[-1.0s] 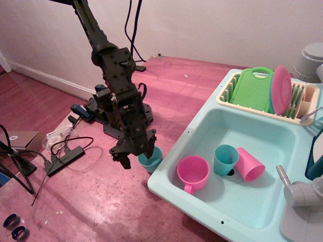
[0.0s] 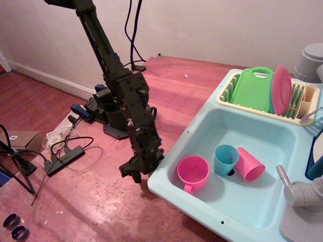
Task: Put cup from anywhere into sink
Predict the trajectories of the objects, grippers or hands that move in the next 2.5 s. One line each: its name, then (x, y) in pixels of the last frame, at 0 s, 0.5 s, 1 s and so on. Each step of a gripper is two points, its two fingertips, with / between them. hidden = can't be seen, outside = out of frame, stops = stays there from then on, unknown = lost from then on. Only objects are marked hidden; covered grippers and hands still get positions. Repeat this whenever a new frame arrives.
teal mug with handle: (151, 160) (156, 146) (175, 134) (217, 125) (227, 150) (229, 176)
teal tumbler: (225, 160) (225, 160) (225, 160) (225, 160) (217, 156) (209, 153)
black robot gripper: (138, 182)/(156, 170) (141, 162)/(153, 152) (158, 147)/(166, 139) (195, 141)/(204, 133) (204, 163)/(213, 156) (206, 187)/(216, 180)

